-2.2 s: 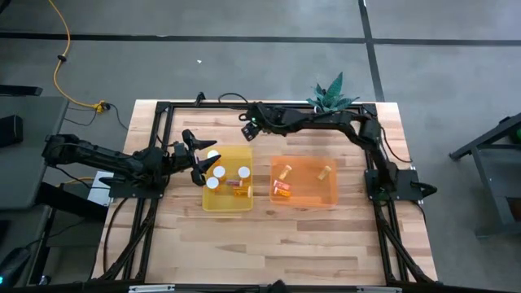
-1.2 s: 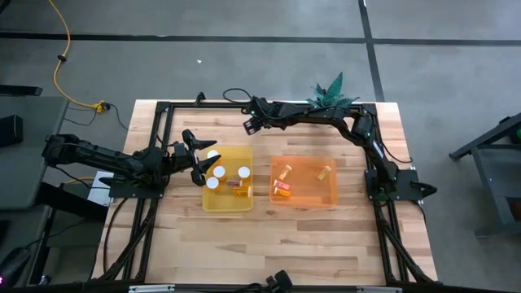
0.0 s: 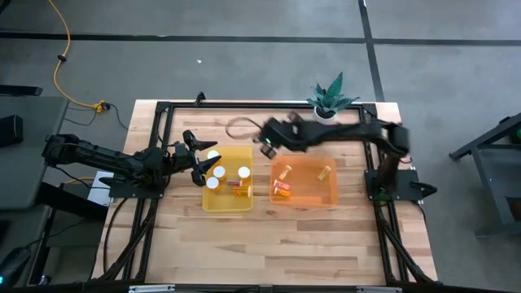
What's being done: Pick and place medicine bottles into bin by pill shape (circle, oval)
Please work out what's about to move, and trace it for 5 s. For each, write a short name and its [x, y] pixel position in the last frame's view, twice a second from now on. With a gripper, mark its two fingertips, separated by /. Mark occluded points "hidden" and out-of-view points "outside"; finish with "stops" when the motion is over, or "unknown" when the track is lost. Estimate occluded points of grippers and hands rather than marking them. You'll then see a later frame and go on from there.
robot's left gripper: [218, 143]/[221, 156] [218, 143]/[221, 156] [218, 143]/[221, 156] [218, 143]/[221, 156] [217, 141]/[221, 154] [210, 135]/[212, 143] [205, 136]/[205, 136] [206, 146]/[206, 146] [206, 155]/[206, 155] [203, 154]/[203, 154] [202, 154]/[202, 154]
robot's right gripper: [271, 131]/[275, 127] [292, 163]/[294, 158] [292, 182]/[293, 177] [291, 185]/[293, 176] [297, 179]/[297, 164] [299, 174]/[300, 158] stops

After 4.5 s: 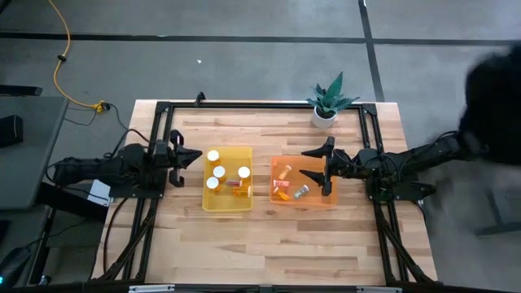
robot's right gripper: [299, 170]/[301, 154] [299, 170]/[301, 154] [299, 171]/[300, 155] [310, 164]/[311, 160] [322, 158]/[322, 157] [327, 163]/[327, 163] stops

